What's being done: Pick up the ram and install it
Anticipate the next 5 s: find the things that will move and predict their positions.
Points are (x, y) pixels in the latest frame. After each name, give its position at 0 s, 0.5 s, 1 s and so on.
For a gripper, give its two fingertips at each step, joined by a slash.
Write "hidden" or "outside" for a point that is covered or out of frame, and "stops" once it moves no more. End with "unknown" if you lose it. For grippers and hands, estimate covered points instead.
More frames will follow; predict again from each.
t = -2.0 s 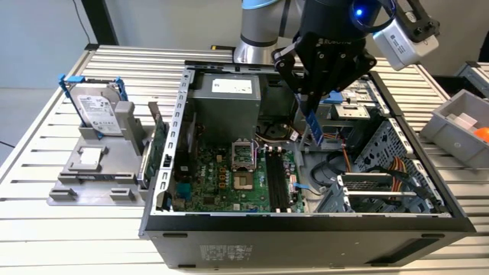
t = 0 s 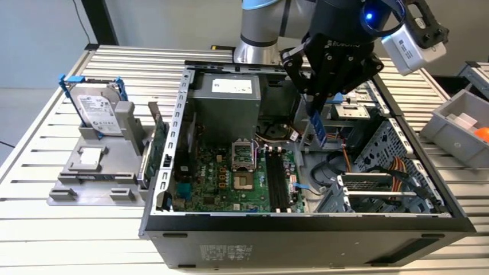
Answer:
blue RAM stick: (313, 112) (314, 114) (314, 116) (313, 118) (313, 120) (313, 122) (313, 124) (312, 126) (312, 127) (311, 129) (310, 132)
gripper: (313, 112)/(313, 112) (313, 115)/(313, 115) (312, 117)/(312, 117) (312, 119)/(312, 119) (312, 121)/(312, 121) (312, 124)/(312, 124) (312, 124)/(312, 124) (312, 125)/(312, 125) (311, 126)/(311, 126) (309, 133)/(309, 133) (309, 133)/(309, 133)

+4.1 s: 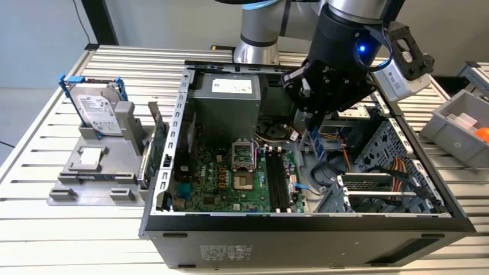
blue RAM stick: (312, 128) (311, 130) (310, 132) (309, 133) (309, 134) (308, 138) (308, 140) (307, 142) (304, 146) (301, 150) (298, 154)
gripper: (311, 127)/(311, 127) (309, 133)/(309, 133) (309, 133)/(309, 133) (309, 133)/(309, 133) (308, 134)/(308, 134) (307, 137)/(307, 137) (306, 140)/(306, 140) (305, 141)/(305, 141) (301, 144)/(301, 144) (298, 148)/(298, 148) (297, 151)/(297, 151)

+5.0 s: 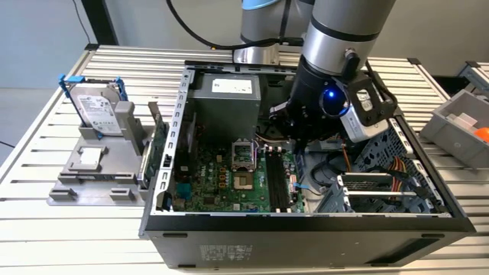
blue RAM stick: (298, 154) (297, 156) (296, 158) (295, 161) (293, 164) (292, 167) (291, 170) (290, 173) (289, 175) stops
gripper: (297, 151)/(297, 151) (296, 153)/(296, 153) (295, 156)/(295, 156) (293, 159)/(293, 159) (292, 162)/(292, 162) (291, 164)/(291, 164) (290, 167)/(290, 167) (289, 169)/(289, 169) (288, 172)/(288, 172) stops

